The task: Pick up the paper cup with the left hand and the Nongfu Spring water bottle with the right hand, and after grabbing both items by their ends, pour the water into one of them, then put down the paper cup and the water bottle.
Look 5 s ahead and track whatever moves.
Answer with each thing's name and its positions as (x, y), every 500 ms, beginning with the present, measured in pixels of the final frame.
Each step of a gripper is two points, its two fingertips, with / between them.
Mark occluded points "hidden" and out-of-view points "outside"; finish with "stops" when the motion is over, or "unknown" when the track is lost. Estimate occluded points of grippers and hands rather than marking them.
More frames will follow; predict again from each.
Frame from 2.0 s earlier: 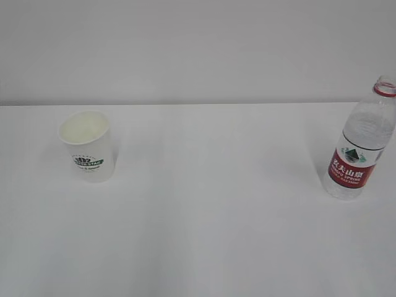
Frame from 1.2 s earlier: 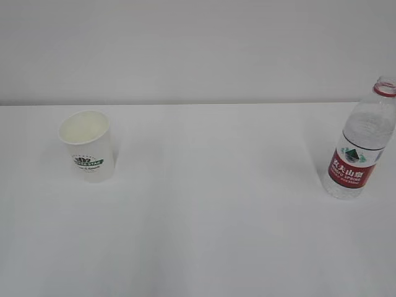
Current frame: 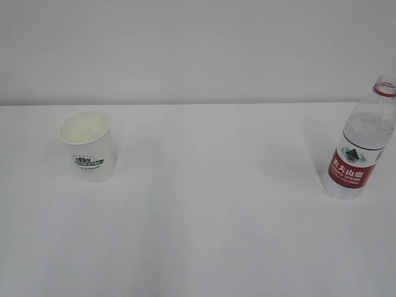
robot's right gripper: outside outside outside outside outside outside outside outside outside outside (378, 91)/outside

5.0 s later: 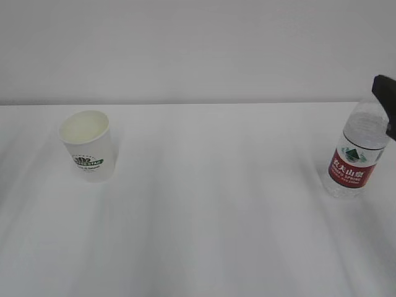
robot's left gripper: outside outside outside/(21, 194) outside/(30, 198) outside/(30, 198) outside/(34, 199) (6, 195)/(41, 209) (8, 196)/(43, 209) stops
robot's right gripper: (378, 91)/outside (377, 141)/outside (382, 181)/outside (375, 189)/outside (369, 195)/outside (366, 200)/outside (361, 201)/outside (352, 193)/(391, 185) (344, 183)/(383, 176) (338, 178)/(376, 172) (332, 169)/(369, 164)

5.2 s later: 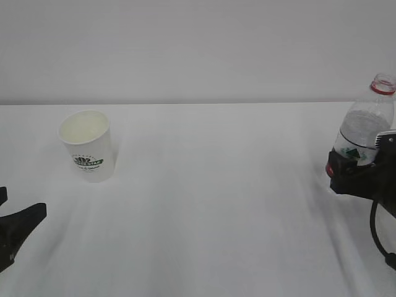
clear water bottle with red label: (359, 139) (359, 139) (359, 138) (355, 140) (351, 144) (357, 151) (363, 157) (371, 144) (369, 133) (368, 130) (369, 128)
robot's left gripper: (10, 196)/(42, 209) (10, 196)/(42, 209) (10, 196)/(42, 209) (10, 196)/(42, 209) (10, 196)/(42, 209) (10, 196)/(42, 209) (10, 196)/(42, 209) (15, 198)/(46, 213) (20, 177)/(55, 196) (37, 172)/(70, 189) (52, 164)/(82, 178)
robot's right gripper: (332, 162)/(368, 157) (329, 154)/(365, 150) (326, 154)/(359, 150) (325, 155)/(351, 149) (322, 160)/(347, 153) (324, 161)/(349, 154) (325, 178)/(350, 168) (332, 162)/(359, 150) (328, 158)/(354, 146) (327, 154)/(353, 142) (328, 154)/(355, 143)

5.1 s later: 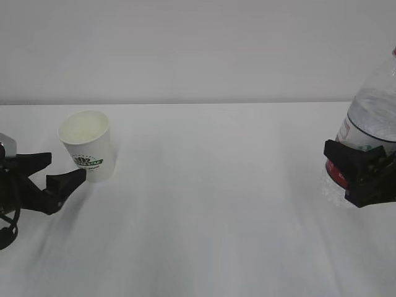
white paper cup with green logo: (88, 146) (87, 145) (93, 144) (98, 139) (101, 136) (105, 137) (101, 137) (92, 137) (75, 145) (62, 138) (51, 125)
clear water bottle with red label: (369, 127) (367, 116) (365, 110) (365, 110) (365, 110) (364, 112) (364, 113) (363, 114) (361, 116) (361, 120) (357, 124)
robot's left gripper: (54, 160)/(84, 174) (66, 158)/(94, 171) (73, 147)/(100, 161) (89, 149)/(115, 163) (103, 143)/(127, 155) (107, 143)/(128, 153) (106, 145)/(127, 155) (96, 145)/(118, 155) (83, 153)/(106, 164) (74, 146)/(98, 160) (66, 133)/(90, 150)
robot's right gripper: (329, 152)/(355, 141) (327, 134)/(354, 123) (327, 134)/(354, 123) (327, 134)/(354, 123) (327, 135)/(353, 123) (327, 139)/(354, 128) (327, 140)/(354, 128) (327, 141)/(354, 130) (325, 144)/(351, 131) (324, 149)/(349, 137) (319, 153)/(343, 141)

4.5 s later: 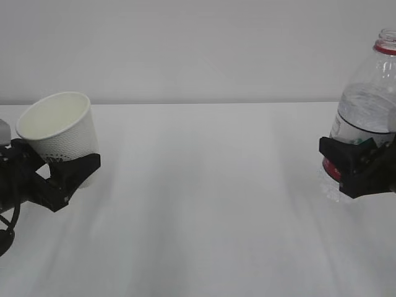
white paper cup with green logo: (62, 138) (51, 125) (60, 138) (71, 153) (89, 172) (106, 191) (117, 200) (149, 199) (182, 205) (209, 213) (210, 212)
clear water bottle with red label: (361, 120) (357, 124) (355, 123) (354, 122) (352, 124) (350, 125) (350, 124) (350, 123) (349, 124) (349, 125) (343, 120)
robot's left gripper: (73, 146)/(97, 159) (65, 133)/(90, 150) (73, 142)/(95, 164) (88, 156)/(105, 183) (98, 172)/(110, 204) (127, 196)/(137, 237) (135, 204)/(145, 244) (155, 195)/(164, 233) (202, 209)/(210, 255) (215, 217)/(224, 266) (218, 215)/(228, 265)
robot's right gripper: (324, 149)/(349, 137) (318, 154)/(343, 141) (317, 153)/(341, 139) (313, 155)/(337, 141) (310, 159)/(333, 144) (309, 160)/(332, 144) (308, 158)/(330, 142) (308, 157)/(330, 141) (308, 157)/(330, 141) (306, 159)/(329, 143) (301, 155)/(322, 137)

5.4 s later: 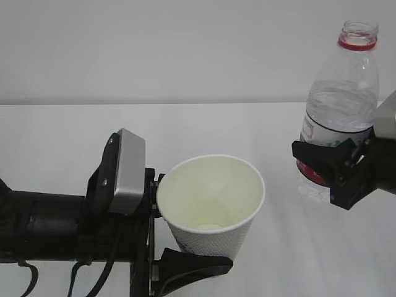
clear water bottle with red label: (338, 116) (317, 110) (307, 108) (295, 110) (289, 108) (286, 105) (283, 103) (282, 107) (281, 101) (278, 99) (277, 101)
robot's left gripper: (218, 215)/(228, 265) (218, 215)/(228, 264) (219, 214)/(229, 264) (220, 215)/(230, 265) (220, 215)/(230, 266) (220, 215)/(230, 265) (221, 217)/(230, 269) (222, 220)/(230, 272) stops
robot's right gripper: (297, 153)/(318, 133) (282, 150)/(301, 128) (277, 149)/(295, 125) (264, 156)/(279, 127) (261, 134)/(276, 103) (262, 136)/(275, 102) (263, 137)/(274, 102) (264, 137)/(273, 101) (264, 129)/(272, 92) (264, 119)/(271, 81) (264, 111)/(270, 73)

